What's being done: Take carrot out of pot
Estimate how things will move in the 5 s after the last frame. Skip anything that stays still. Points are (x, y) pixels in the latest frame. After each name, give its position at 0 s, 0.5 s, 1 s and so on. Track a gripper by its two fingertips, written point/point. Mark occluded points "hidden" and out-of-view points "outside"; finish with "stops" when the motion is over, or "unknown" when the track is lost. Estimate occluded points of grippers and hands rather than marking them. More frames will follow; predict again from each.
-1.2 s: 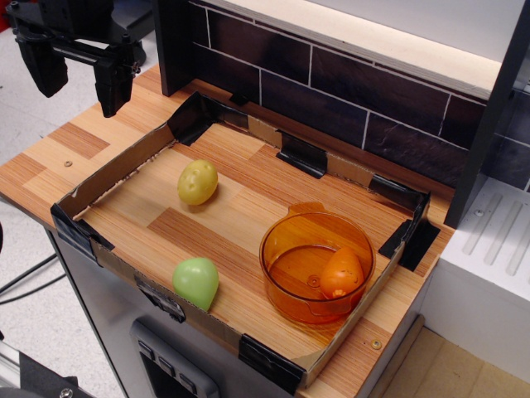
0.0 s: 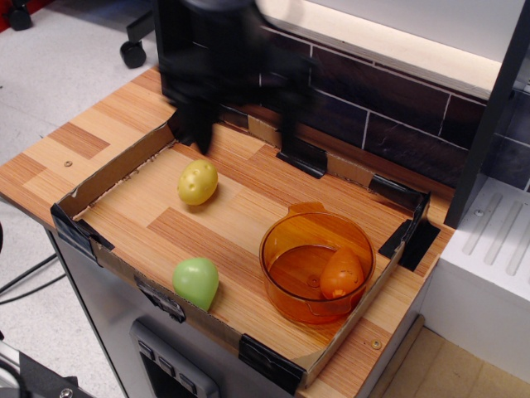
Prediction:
orange toy carrot: (342, 274) (342, 274) (342, 274) (342, 274) (331, 276) (328, 277) (324, 278) (325, 194) (313, 146) (296, 162) (290, 186)
black robot gripper: (201, 152)/(290, 143) (244, 207)/(329, 202) (287, 262)/(368, 261) (285, 271)/(364, 272) (282, 280)/(359, 281) (289, 279)/(355, 279) (297, 277)/(351, 277) (296, 199)/(349, 192) (286, 154)/(332, 144) (272, 168)/(317, 159) (264, 188)/(316, 181)

